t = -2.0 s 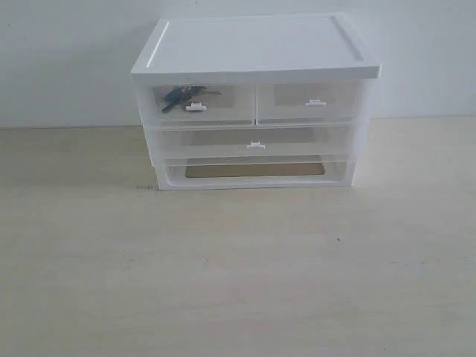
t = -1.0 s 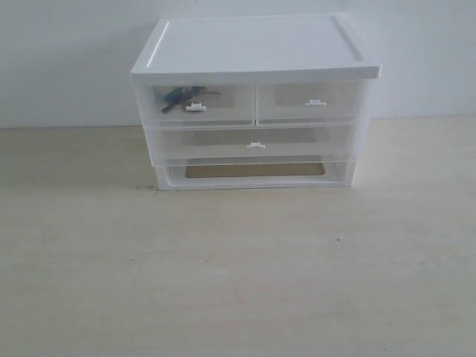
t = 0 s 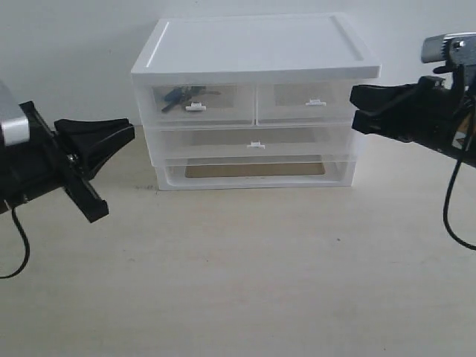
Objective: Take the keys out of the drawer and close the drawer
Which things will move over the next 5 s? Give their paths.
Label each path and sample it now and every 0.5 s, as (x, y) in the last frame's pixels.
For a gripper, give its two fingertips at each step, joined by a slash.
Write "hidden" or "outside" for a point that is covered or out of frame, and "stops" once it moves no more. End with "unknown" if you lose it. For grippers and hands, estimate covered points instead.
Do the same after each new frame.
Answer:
robot's left gripper: (128, 126)/(130, 129) (151, 121)/(155, 125) (151, 104)/(171, 129) (175, 88)/(195, 120) (189, 94)/(204, 127) (200, 100)/(206, 114) (208, 106)/(210, 111) (209, 112)/(211, 116) (220, 145)/(221, 149) (196, 102)/(203, 127) (199, 104)/(205, 131)
robot's right gripper: (355, 92)/(356, 92) (337, 102)/(337, 102) (331, 104)/(332, 104) stops

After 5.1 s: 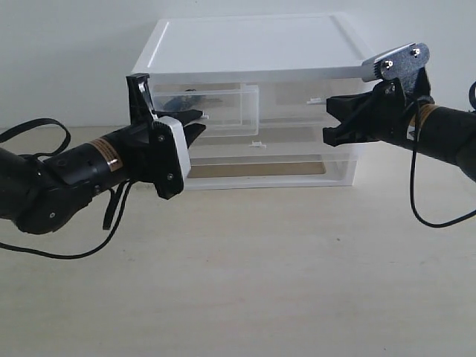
bunch of keys with blue tag: (187, 104) (185, 104) (184, 105) (184, 106) (184, 106) (184, 106) (184, 106) (184, 106) (181, 118) (181, 134) (185, 143)
small clear plastic drawer: (201, 105) (198, 104) (197, 106) (197, 106) (197, 106) (197, 106) (197, 106) (197, 106) (191, 117) (192, 127) (193, 140)
robot's left gripper: (201, 111)/(205, 129) (198, 112)/(199, 116) (198, 117)/(199, 121) (195, 94)/(198, 103) (147, 57)/(173, 91) (144, 45)/(168, 68) (194, 89)/(194, 118) (207, 95)/(205, 124) (200, 116)/(200, 121) (206, 129)/(205, 133) (219, 114)/(215, 148)

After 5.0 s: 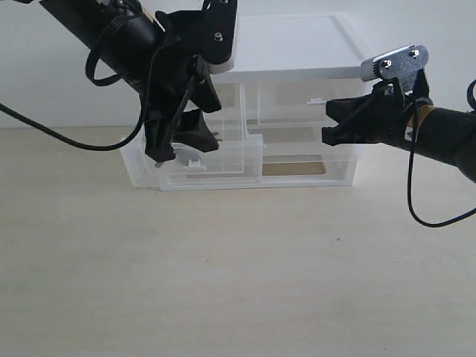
robot's left gripper: (219, 114)/(215, 148) (205, 71)/(210, 93) (170, 58)/(172, 62) outside outside outside outside outside outside outside outside

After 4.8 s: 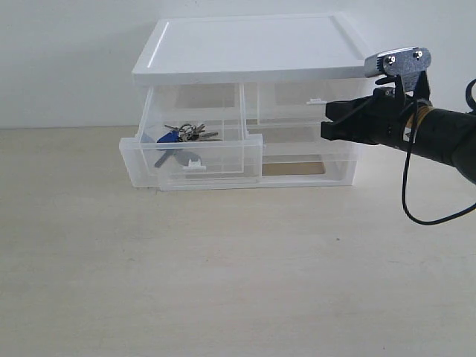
robot's right gripper: (333, 108)/(333, 108) (333, 108)/(333, 108) (333, 108)/(333, 108) (333, 107)/(333, 107) (337, 96)/(337, 96) (287, 73)/(288, 73) (163, 48)/(196, 27) (155, 74)/(190, 51) (171, 135)/(202, 119) (168, 143)/(197, 128) (172, 147)/(201, 134)

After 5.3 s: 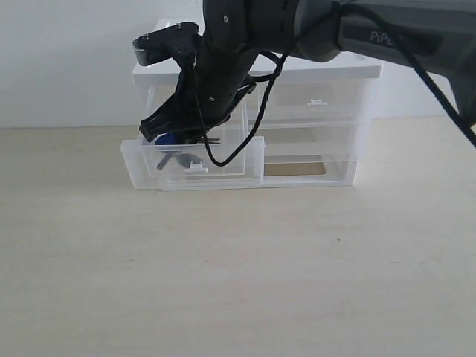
bunch of keys with blue tag: (185, 147) (198, 135) (200, 95) (185, 67) (219, 97) (325, 161) (317, 214) (288, 226) (274, 214) (262, 223) (261, 227)
robot's right gripper: (180, 143)/(193, 136) (197, 119)/(210, 111) (188, 75)/(202, 67) outside (196, 52)/(216, 38) (337, 116)/(357, 105) (324, 188)/(339, 184) (297, 194)/(311, 193) (279, 199)/(291, 201) (257, 192)/(269, 195) (256, 199)/(267, 200)

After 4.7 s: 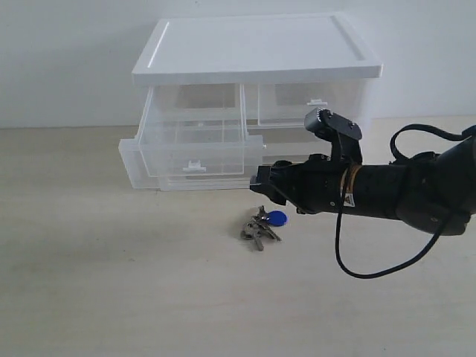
small clear plastic drawer: (193, 140) (193, 140) (193, 140) (193, 140) (194, 138) (196, 129) (197, 119) (199, 115) (201, 107) (202, 100) (202, 97)
robot's right gripper: (249, 183)/(271, 189) (279, 185)/(280, 185) (268, 137)/(269, 136) (224, 167)/(225, 166) (208, 163)/(208, 162) (207, 148)/(208, 147) (203, 113)/(203, 113) (228, 127)/(229, 127) (232, 120)/(233, 120) (242, 122)/(243, 122) (238, 108)/(239, 108)

